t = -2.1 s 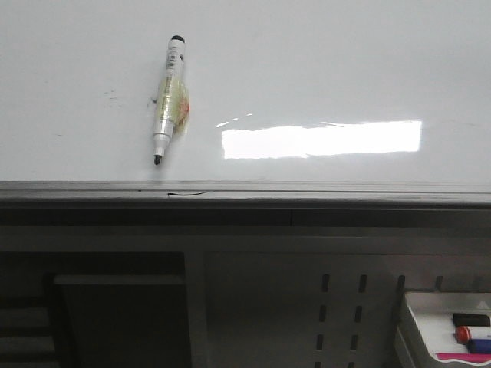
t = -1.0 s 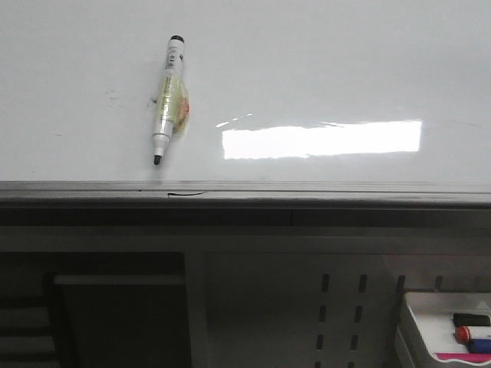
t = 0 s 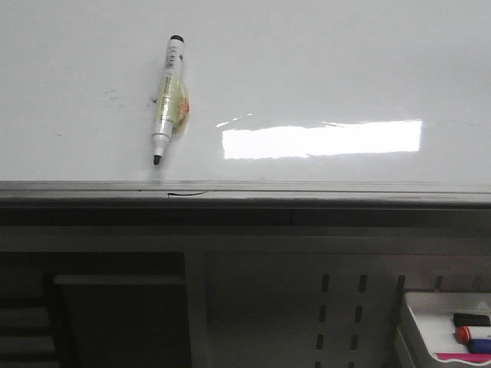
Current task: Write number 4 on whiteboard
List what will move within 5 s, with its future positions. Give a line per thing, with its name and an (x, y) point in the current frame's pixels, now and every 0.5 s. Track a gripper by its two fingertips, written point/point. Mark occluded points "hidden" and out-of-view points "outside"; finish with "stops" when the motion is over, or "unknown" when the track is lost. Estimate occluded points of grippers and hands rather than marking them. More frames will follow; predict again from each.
white marker with taped red magnet: (169, 100) (169, 100) (169, 100) (169, 100) (169, 100) (171, 99) (186, 89) (234, 66) (296, 54) (323, 54) (320, 45)
robot's left gripper: outside outside outside outside (149, 83)/(191, 70) (191, 135)/(230, 128) (203, 127)/(213, 126) (251, 102)/(259, 109) (285, 57)/(286, 76) (310, 61)/(310, 83) (303, 43)/(302, 65)
robot's right gripper: outside outside outside outside outside outside outside outside outside (359, 206)/(371, 116) (329, 175)/(345, 129)

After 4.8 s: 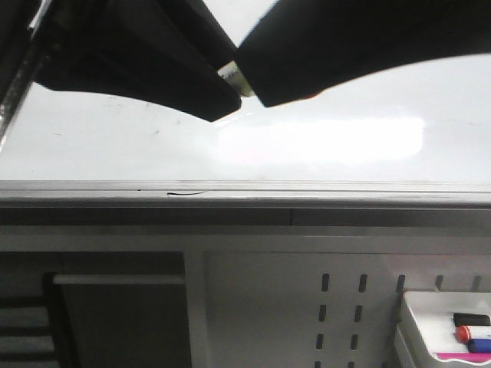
white marker with taped red magnet: (322, 44) (316, 46) (313, 59) (310, 72) (309, 80) (317, 64) (321, 58) (313, 72) (298, 98) (293, 117) (329, 109)
robot's left gripper: (305, 37)/(305, 59) (300, 42)/(300, 64) (296, 50)/(296, 72) (308, 30)/(310, 74) outside outside stops
robot's right gripper: (326, 205)/(350, 126) (332, 164)/(344, 131) (331, 181)/(338, 160) (333, 185)/(339, 164) (337, 188)/(342, 166) (388, 99)/(400, 87) (353, 104)/(366, 98) (348, 110)/(361, 105) (337, 134)/(350, 129) (311, 182)/(323, 176) (349, 175)/(361, 170)

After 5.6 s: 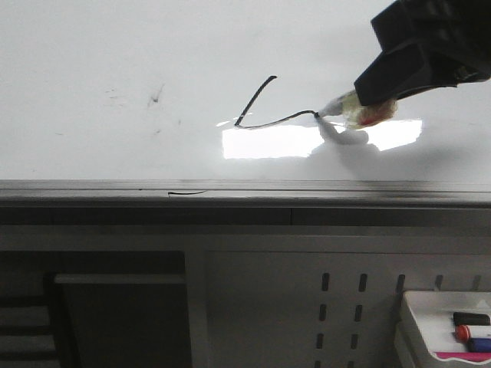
white marker with taped red magnet: (372, 100) (347, 49) (329, 63) (321, 106) (320, 129) (328, 37) (327, 0) (320, 0) (312, 0) (297, 0) (279, 0)
robot's right gripper: (413, 156)/(425, 153) (386, 100)/(399, 96) (355, 109)/(367, 106) (350, 124)/(361, 121) (342, 246)/(354, 240) (361, 161)/(374, 157) (403, 18)/(413, 16) outside outside outside outside

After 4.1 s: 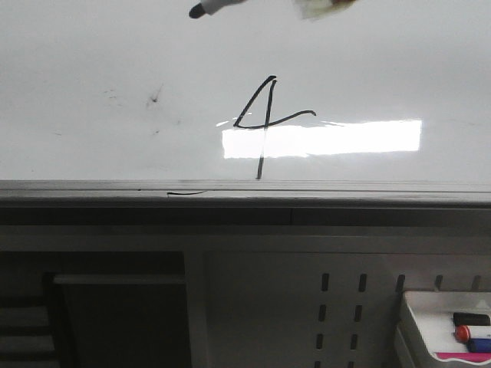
white marker with taped red magnet: (311, 0) (294, 0) (275, 0) (242, 0) (181, 10) (169, 55) (168, 79) (165, 87) (162, 91) (159, 94) (160, 95)
robot's left gripper: outside outside outside outside outside (203, 68)/(216, 64) (212, 94)/(225, 91) (211, 110)/(222, 107) (206, 114)/(217, 111) (192, 114)/(218, 107) (179, 110)/(226, 98)

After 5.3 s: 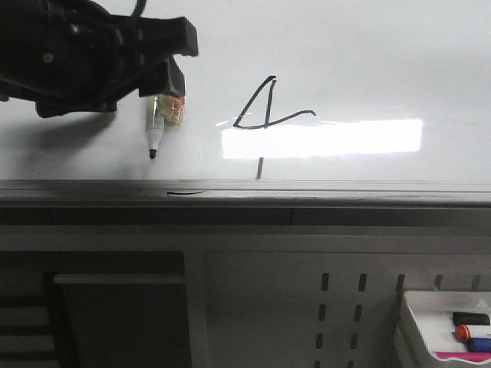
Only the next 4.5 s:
robot's left gripper: (168, 90)/(221, 74) outside outside stops

